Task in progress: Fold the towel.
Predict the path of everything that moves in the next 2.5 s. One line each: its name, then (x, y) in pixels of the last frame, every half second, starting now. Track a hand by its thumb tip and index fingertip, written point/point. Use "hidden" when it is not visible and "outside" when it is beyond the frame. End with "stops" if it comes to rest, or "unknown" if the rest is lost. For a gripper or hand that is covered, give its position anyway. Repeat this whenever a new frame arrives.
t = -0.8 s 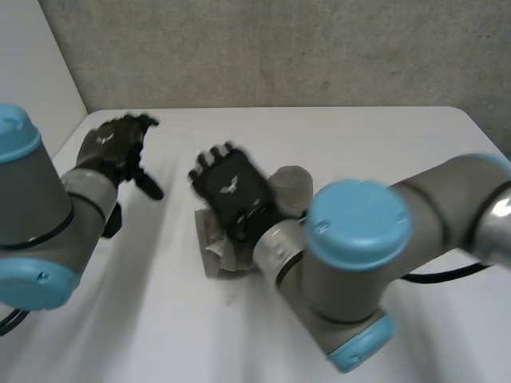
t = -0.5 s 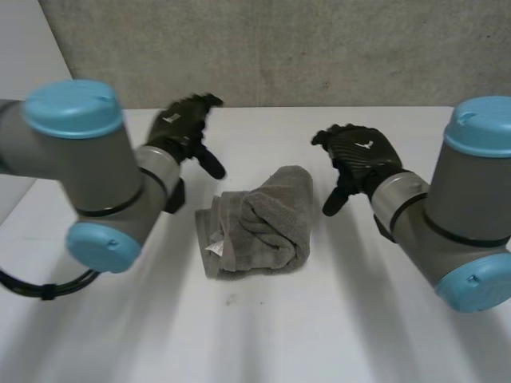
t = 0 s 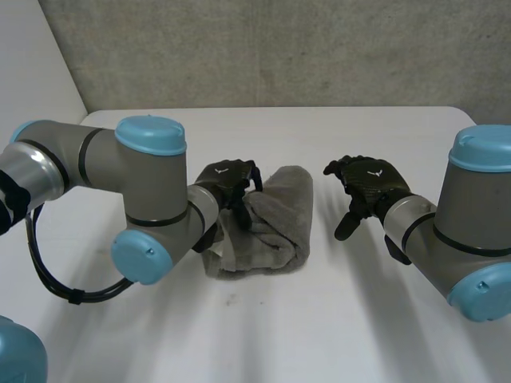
gray towel: (260, 226) (260, 226) (251, 229) (242, 233) (236, 237) (235, 238)
left robot hand: (247, 226)/(259, 189) (249, 213)/(259, 188) (219, 240)/(228, 212) (197, 256)/(206, 226) (197, 237)/(204, 210) (205, 207)/(212, 186)
right robot hand: (339, 237)/(325, 172) (335, 245)/(321, 181) (310, 240)/(292, 179) (287, 246)/(265, 188) (277, 257)/(253, 204) (277, 257)/(253, 203)

